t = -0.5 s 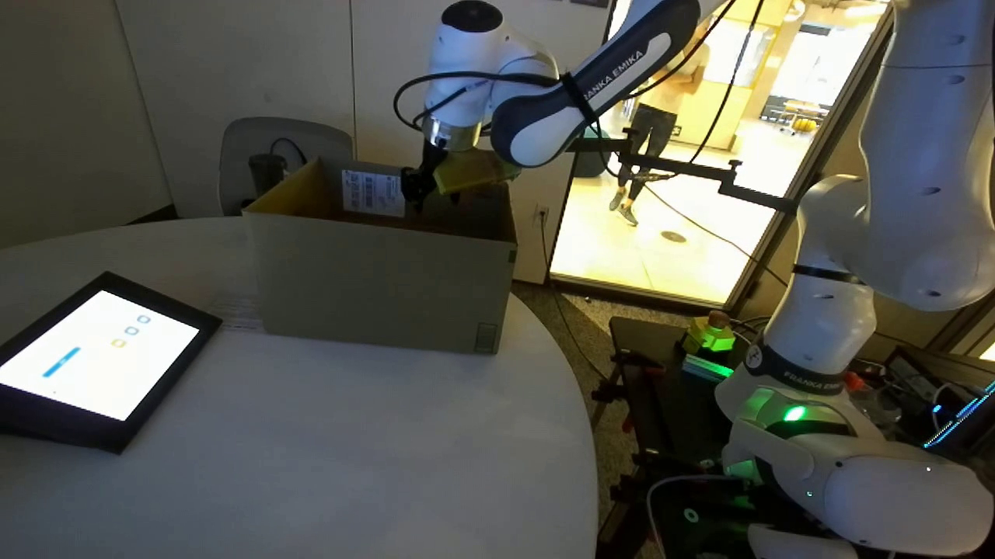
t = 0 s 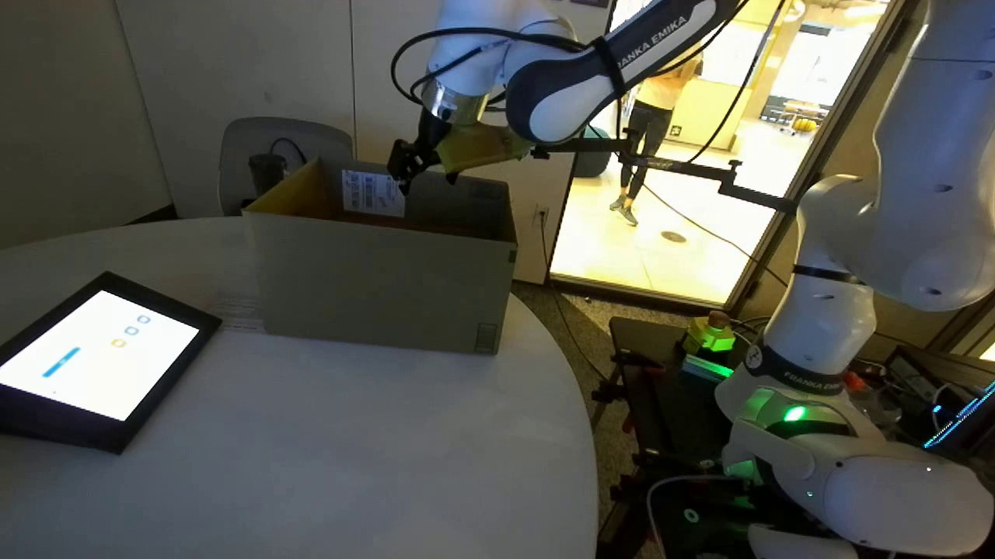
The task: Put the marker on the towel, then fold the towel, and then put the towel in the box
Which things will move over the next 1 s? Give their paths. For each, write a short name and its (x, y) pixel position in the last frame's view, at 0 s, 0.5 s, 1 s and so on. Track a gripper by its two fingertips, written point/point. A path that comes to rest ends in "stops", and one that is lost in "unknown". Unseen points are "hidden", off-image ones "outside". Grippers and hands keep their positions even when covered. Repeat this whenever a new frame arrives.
gripper: (447, 179)/(404, 190) (461, 178)/(416, 189) (588, 129)/(554, 133)

